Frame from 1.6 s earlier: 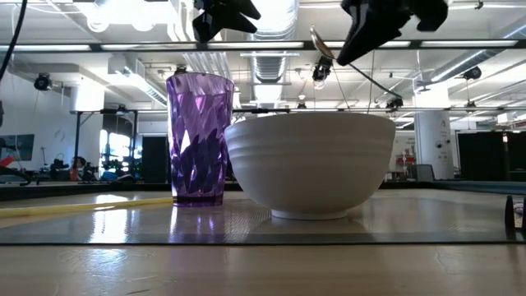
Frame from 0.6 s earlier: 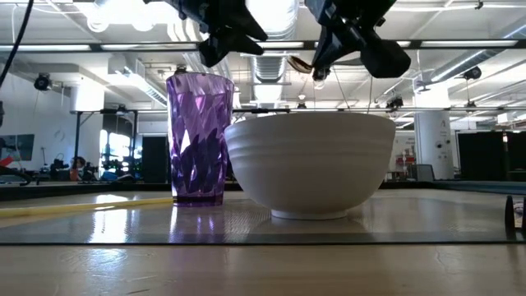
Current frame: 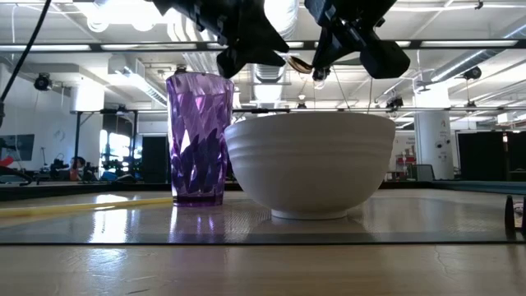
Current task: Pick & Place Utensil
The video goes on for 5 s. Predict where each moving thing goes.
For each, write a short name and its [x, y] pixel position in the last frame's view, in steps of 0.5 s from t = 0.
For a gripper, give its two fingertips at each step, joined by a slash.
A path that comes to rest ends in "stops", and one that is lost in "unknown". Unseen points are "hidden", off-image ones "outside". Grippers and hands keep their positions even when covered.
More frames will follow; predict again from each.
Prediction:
gold spoon with green handle: [326, 64] [324, 66] [322, 66] [318, 64] [316, 60] [314, 55] [310, 61] [307, 66] [300, 50] [298, 25] [296, 8]
robot's left gripper: [280, 63]/[284, 52] [285, 66]/[289, 56] [287, 68]/[291, 61] [286, 68]/[287, 67] [287, 68]/[287, 68] [286, 68]/[286, 68] [280, 72]/[280, 72] [272, 76]/[272, 76] [264, 68]/[264, 68] [262, 40]/[262, 40] [276, 26]/[276, 26]
robot's right gripper: [317, 66]/[317, 66] [316, 69]/[316, 69] [315, 68]/[315, 68] [312, 66]/[312, 66] [312, 65]/[312, 65] [314, 70]/[310, 61] [317, 66]/[312, 53] [324, 39]/[321, 26] outside [372, 13]/[373, 18] [349, 21]/[351, 26]

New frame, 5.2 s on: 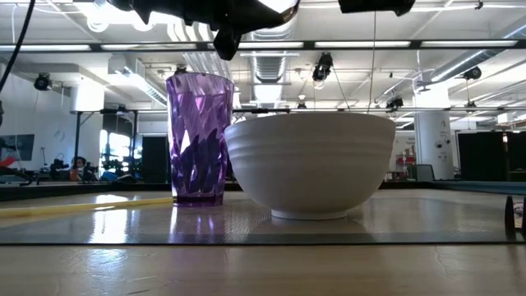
gold spoon with green handle: [294, 3] [292, 5] [290, 6] [290, 7] [290, 7] [292, 9] [294, 12] [300, 19] [314, 26] [333, 28] [352, 30]
robot's left gripper: [278, 19]/[278, 19] [276, 13]/[276, 13] [274, 20]/[274, 20] [274, 21]/[274, 21] [274, 21]/[274, 21] [274, 24]/[274, 24] [273, 28]/[274, 25] [270, 41]/[273, 33] [261, 29]/[263, 22] [235, 11]/[235, 3] [218, 22]/[216, 16]
robot's right gripper: [340, 3]/[341, 10] outside outside outside outside outside outside outside outside outside [353, 2]/[353, 2]

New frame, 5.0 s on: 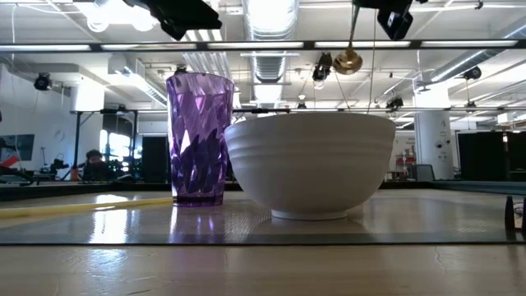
gold spoon with green handle: [352, 30] [335, 47] [315, 84] [308, 111] [303, 128] [302, 140] [301, 146] hidden hidden hidden hidden
robot's left gripper: [218, 22]/[216, 16] [197, 16]/[189, 8] [155, 42]/[146, 34] [97, 78]/[86, 69] [63, 120]/[53, 114] [47, 145]/[38, 138] [43, 154]/[35, 147] [42, 154]/[35, 147] [44, 138]/[35, 130] [38, 123]/[28, 115] [39, 121]/[34, 114]
robot's right gripper: [353, 2]/[353, 2] [334, 23]/[334, 23] [311, 58]/[311, 58] [302, 93]/[302, 93] [299, 99]/[299, 99] [299, 117]/[299, 118] [299, 117]/[299, 117] [302, 118]/[302, 125] [305, 116]/[305, 128] [315, 115]/[315, 126] [326, 84]/[325, 93]

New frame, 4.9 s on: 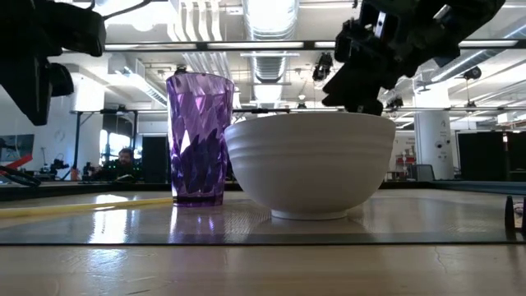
yellow straw: [85, 206] [85, 206] [85, 206] [85, 206] [85, 206] [85, 204] [85, 182] [96, 128] [124, 64] [157, 22] [180, 14]
robot's left gripper: [39, 118]/[32, 111] [31, 144]/[32, 139] [17, 171]/[17, 166] [8, 206]/[8, 206] [5, 219]/[4, 222] outside outside [45, 135]/[45, 135] [116, 63]/[116, 63] [162, 12]/[162, 12] [181, 3]/[181, 3]
robot's right gripper: [323, 92]/[322, 102] [337, 45]/[335, 53] [346, 35]/[344, 44] [346, 37]/[345, 44] [346, 36]/[345, 45] [346, 37]/[345, 44] [347, 37]/[345, 45] [346, 38]/[345, 44] [347, 37]/[345, 45] [346, 38]/[345, 44] [348, 47]/[347, 55]

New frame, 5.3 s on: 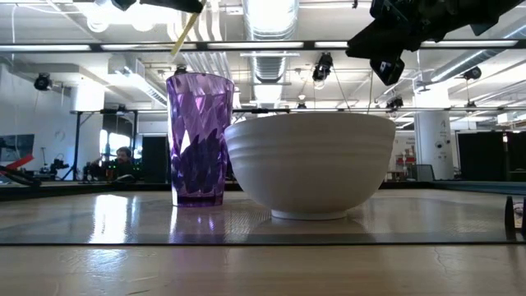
yellow straw: [196, 14] [212, 3] [219, 0] [221, 13] [221, 35] [220, 57] [220, 61] [220, 67] [218, 80] [215, 89] [215, 89]
robot's left gripper: [199, 8]/[199, 8] outside outside [215, 15]/[215, 14] [210, 52]/[210, 52] [214, 77]/[214, 77] [214, 77]/[214, 76] [214, 79]/[214, 76] [214, 79]/[214, 77] [212, 70]/[212, 68] [212, 48]/[212, 39]
robot's right gripper: [347, 47]/[346, 53] [347, 47]/[346, 54] [348, 46]/[346, 54] [346, 43]/[345, 49] [344, 39]/[343, 47] [344, 40]/[343, 46] [344, 39]/[343, 47] [344, 40]/[343, 46] [320, 27]/[318, 35] [315, 28]/[312, 46] [370, 11]/[357, 35]

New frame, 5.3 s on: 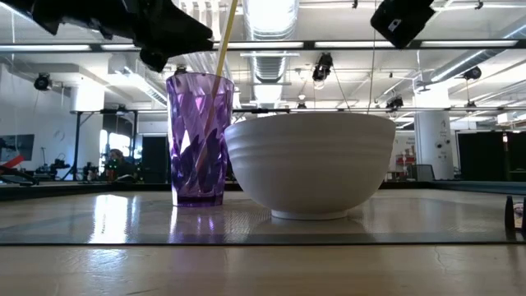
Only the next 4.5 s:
metal fork: [519, 216] [519, 216] [519, 216] [519, 216] [519, 216] [519, 216] [517, 217] [503, 193] [473, 131] [449, 81]
robot's left gripper: [211, 41]/[211, 32] [193, 28]/[191, 20] [173, 15]/[168, 3] outside outside outside outside [152, 3]/outside [149, 24]/[143, 9] [149, 24]/[143, 8]
robot's right gripper: outside/[388, 14] outside/[439, 0] [510, 7]/[455, 46] outside/[499, 128] outside/[509, 195] outside/[502, 214] outside/[520, 217] outside [517, 146]/[516, 146] [454, 85]/[453, 85]

